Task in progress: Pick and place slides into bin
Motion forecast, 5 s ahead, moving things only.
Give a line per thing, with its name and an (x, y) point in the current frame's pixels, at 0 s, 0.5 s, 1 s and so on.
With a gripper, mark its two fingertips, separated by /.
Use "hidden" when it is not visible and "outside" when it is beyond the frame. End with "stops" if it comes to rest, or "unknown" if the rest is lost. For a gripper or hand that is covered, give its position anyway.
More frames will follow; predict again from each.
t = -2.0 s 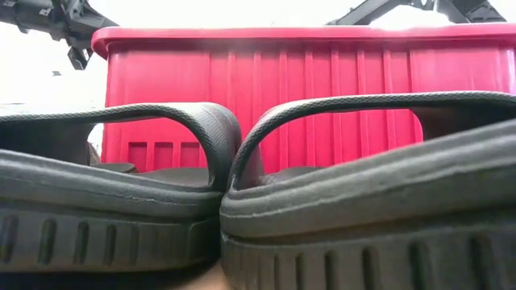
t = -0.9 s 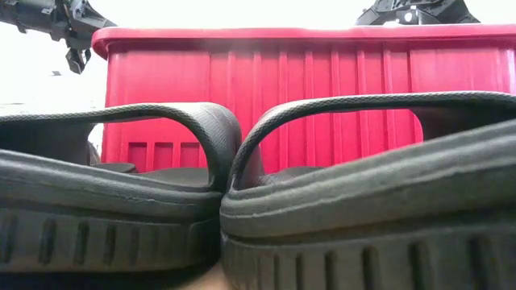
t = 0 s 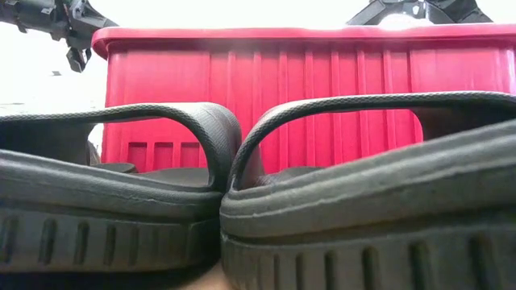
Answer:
left gripper: (123, 29)/(121, 32) (123, 29)/(121, 32) (123, 29)/(121, 32) (123, 29)/(121, 33) (123, 30)/(120, 33) (123, 30)/(120, 33) (123, 30)/(120, 33) (123, 30)/(120, 33) (123, 30)/(121, 33) (126, 24)/(125, 28) (129, 8)/(130, 12)

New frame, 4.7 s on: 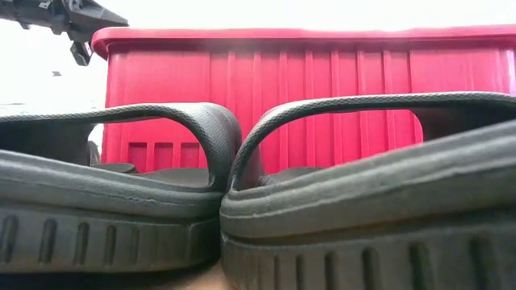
black slide sandal: (379, 197) (379, 197) (379, 197) (379, 197) (379, 197) (379, 197) (379, 198) (378, 200) (383, 175) (411, 101) hidden
left gripper: (127, 21)/(128, 25) (131, 0)/(131, 4) (119, 0)/(119, 0) (109, 0)/(109, 0) (99, 0)/(99, 0) (99, 0)/(99, 0) (96, 0)/(96, 0) (96, 0)/(96, 0) (100, 0)/(100, 0) (106, 0)/(106, 0) (110, 0)/(110, 1)
right gripper: outside outside (392, 8)/(404, 23) outside outside (365, 12)/(351, 59) (388, 64)/(351, 131) (445, 67)/(394, 144) (385, 89)/(391, 135) outside outside

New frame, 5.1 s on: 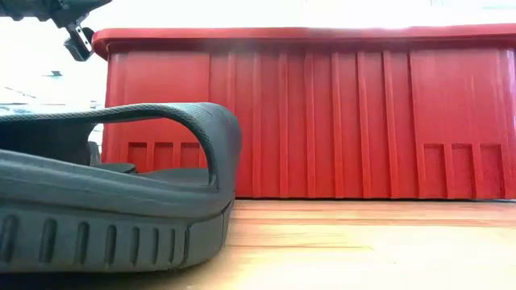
black slide sandal: hidden (308, 10) (251, 21) hidden hidden hidden hidden hidden hidden hidden hidden
left gripper: (111, 0)/(111, 1) (120, 6)/(122, 12) (118, 13)/(120, 19) (112, 30)/(112, 36) (110, 35)/(110, 40) (109, 36)/(109, 41) (109, 36)/(109, 41) (109, 36)/(109, 41) (109, 36)/(109, 41) (119, 23)/(118, 27) outside
right gripper: outside (300, 0)/(312, 0) (257, 19)/(268, 24) (254, 54)/(264, 60) outside outside outside outside outside (241, 20)/(256, 25) (318, 21)/(328, 25)

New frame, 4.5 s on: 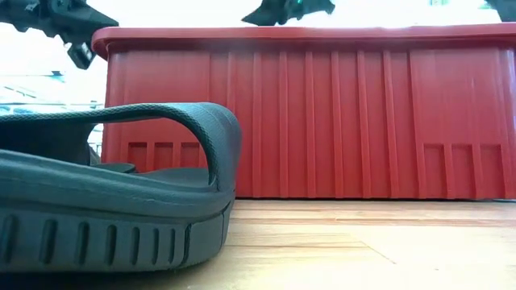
black slide sandal: (113, 193) (113, 193) (113, 193) (113, 193) (113, 193) (113, 193) (113, 193) (113, 193) (114, 182) (117, 126) (120, 69)
left gripper: (119, 23)/(118, 27) outside outside outside outside outside outside outside (90, 76)/(143, 155) outside outside
right gripper: (241, 20)/(256, 25) (318, 21)/(328, 25) (389, 20)/(396, 23) (429, 14)/(435, 16) (436, 21)/(443, 24) (443, 16)/(450, 18) (444, 14)/(452, 16) (444, 12)/(451, 20) (443, 9)/(451, 23) stops

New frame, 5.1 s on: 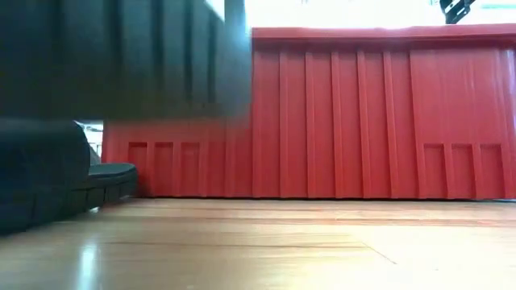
black slide sandal: (121, 58) hidden hidden (304, 10) (301, 11) (304, 11) (317, 9) (320, 7) (317, 6) (316, 6) (314, 10)
left gripper: outside outside outside (281, 12)/(278, 4) (283, 13)/(280, 5) (289, 13)/(286, 5) (301, 8)/(297, 2) (306, 4)/(301, 0) (303, 2)/(298, 0) (301, 2)/(296, 0) (298, 6)/(293, 0)
right gripper: (442, 8)/(449, 23) (442, 8)/(447, 22) (442, 9)/(448, 23) (432, 4)/(441, 21) (410, 2)/(422, 21) (391, 3)/(404, 21) (386, 3)/(399, 19) (379, 0)/(389, 18) (371, 0)/(381, 10) (370, 0)/(380, 18) (367, 3)/(381, 24)

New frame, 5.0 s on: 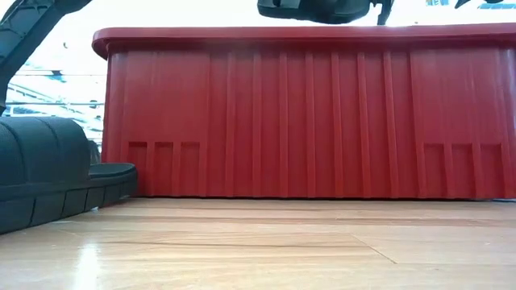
black slide sandal: (314, 10) (311, 10) (309, 11) (307, 11) (301, 11) (294, 11) (290, 12) (292, 12) (288, 12) (282, 12) (281, 12)
left gripper: (298, 6)/(293, 0) (295, 10)/(290, 2) (294, 10)/(289, 3) (293, 10)/(288, 3) (288, 12)/(284, 4) (284, 13)/(280, 4) (282, 16)/(278, 7) (284, 21)/(280, 10) (281, 20)/(277, 10) (277, 18)/(273, 8) (274, 16)/(270, 6)
right gripper: (367, 3)/(381, 24) (364, 2)/(381, 25) (350, 2)/(360, 17) (335, 2)/(339, 10) (327, 1)/(332, 8) (320, 0)/(325, 6) (313, 0)/(319, 5) (312, 0)/(318, 7) (306, 0)/(312, 7) (299, 0)/(304, 8) (291, 1)/(297, 10)

